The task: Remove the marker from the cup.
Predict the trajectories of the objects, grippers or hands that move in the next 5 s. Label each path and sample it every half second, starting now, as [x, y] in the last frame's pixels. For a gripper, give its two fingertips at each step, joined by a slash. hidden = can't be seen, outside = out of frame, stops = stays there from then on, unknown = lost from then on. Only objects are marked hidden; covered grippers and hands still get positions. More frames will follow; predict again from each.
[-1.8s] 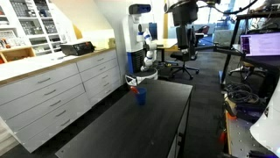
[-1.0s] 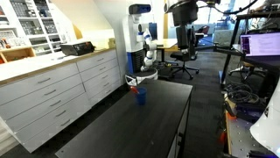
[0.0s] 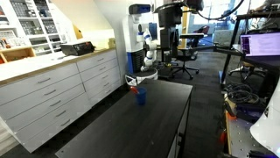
gripper: [174, 56]/[168, 61] [159, 56]/[153, 60] [148, 54]/[140, 58] [148, 54]/[140, 58] [144, 53]/[136, 57] [138, 54]/[131, 57] [140, 59]/[134, 62] [141, 63]/[136, 67] [143, 66]/[138, 70] [142, 66]/[138, 70] [140, 71]/[135, 76]

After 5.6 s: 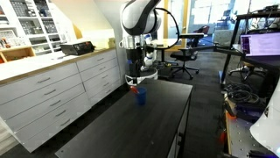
gripper: [138, 77]/[135, 83] [137, 80]/[136, 86] [134, 79]/[134, 85] [135, 78]/[136, 84] [135, 80]/[137, 86] [137, 84]/[139, 90] [135, 86]/[138, 92] [132, 86]/[135, 92] [132, 88]/[134, 93] [132, 89]/[133, 91] [132, 89]/[133, 90]

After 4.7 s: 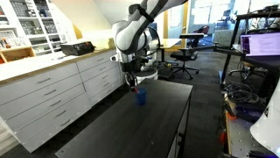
marker with red cap: [138, 93] [137, 91] [136, 89] [136, 88] [140, 89] [142, 90] [142, 87] [142, 83] [140, 79] [136, 80] [133, 84]
gripper: [132, 89]/[133, 91] [132, 88]/[132, 90] [129, 86]/[130, 87] [130, 83]/[130, 85] [134, 85]/[135, 87] [137, 86]/[137, 88] [137, 83]/[138, 84] [136, 78]/[136, 80] [134, 72]/[134, 74] [130, 72]/[131, 73] [125, 76]/[125, 78]

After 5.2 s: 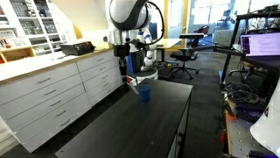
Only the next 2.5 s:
marker with red cap: [131, 86] [137, 92] [142, 98] [142, 106] [140, 110] [140, 110]
gripper: [124, 79]/[124, 81] [130, 86]/[130, 87] [135, 93]/[135, 95] [137, 99]/[138, 101] [138, 98]/[139, 104] [135, 93]/[136, 101]

